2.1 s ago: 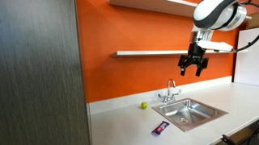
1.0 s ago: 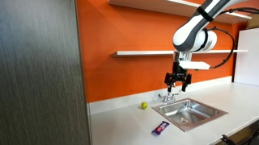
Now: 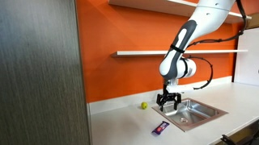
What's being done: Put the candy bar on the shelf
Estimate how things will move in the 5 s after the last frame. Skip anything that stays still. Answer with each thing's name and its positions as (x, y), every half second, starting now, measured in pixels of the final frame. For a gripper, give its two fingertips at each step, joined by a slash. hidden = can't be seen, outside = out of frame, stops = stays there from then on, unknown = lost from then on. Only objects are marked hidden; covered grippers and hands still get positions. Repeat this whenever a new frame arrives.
gripper: (174, 109)/(162, 111) (172, 117)/(160, 118) (170, 119)/(158, 121) (170, 120)/(158, 122) (172, 121)/(159, 123) (176, 124)/(162, 125) (173, 123)/(159, 122) (169, 120)/(156, 118) (165, 123)/(152, 120) (167, 128)/(154, 124) (167, 129)/(155, 125)

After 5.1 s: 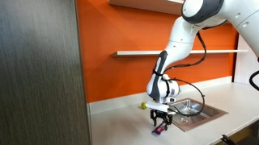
purple candy bar: (160, 128) (159, 128) (159, 128) (160, 125) (161, 120) (165, 116) (169, 113) (169, 111) (168, 105) (166, 95) (163, 86)
gripper: (166, 129)/(155, 126) (163, 128)/(157, 126) (163, 128)/(157, 126) (164, 126)/(158, 125) (165, 120)/(159, 119) (167, 115)/(161, 115) (170, 111)/(164, 112) (169, 109)/(164, 110) (167, 102)/(162, 104) (164, 92)/(160, 94) (163, 84)/(158, 85)

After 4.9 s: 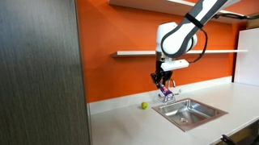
purple candy bar: (164, 89) (162, 79) (160, 70) (158, 61) (155, 53) (154, 50) (153, 48) (151, 46) (149, 47) (149, 48) (148, 49)
gripper: (163, 86)/(158, 88) (161, 76)/(156, 77) (159, 66)/(154, 67) (157, 57)/(152, 58) (155, 50)/(150, 51) (155, 45)/(150, 46) (155, 44)/(150, 45) (151, 45)/(147, 46) (150, 47)/(146, 48) (151, 48)/(147, 49) (150, 43)/(143, 45)

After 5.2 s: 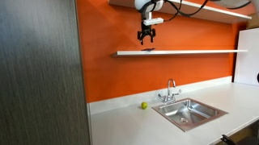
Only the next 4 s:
gripper: (152, 42)/(143, 45) (153, 42)/(144, 44) (157, 43)/(148, 46) (162, 48)/(152, 52) (168, 66)/(157, 70) (177, 88)/(164, 91) (179, 100)/(169, 104) (183, 107)/(173, 111) (183, 107)/(173, 111)

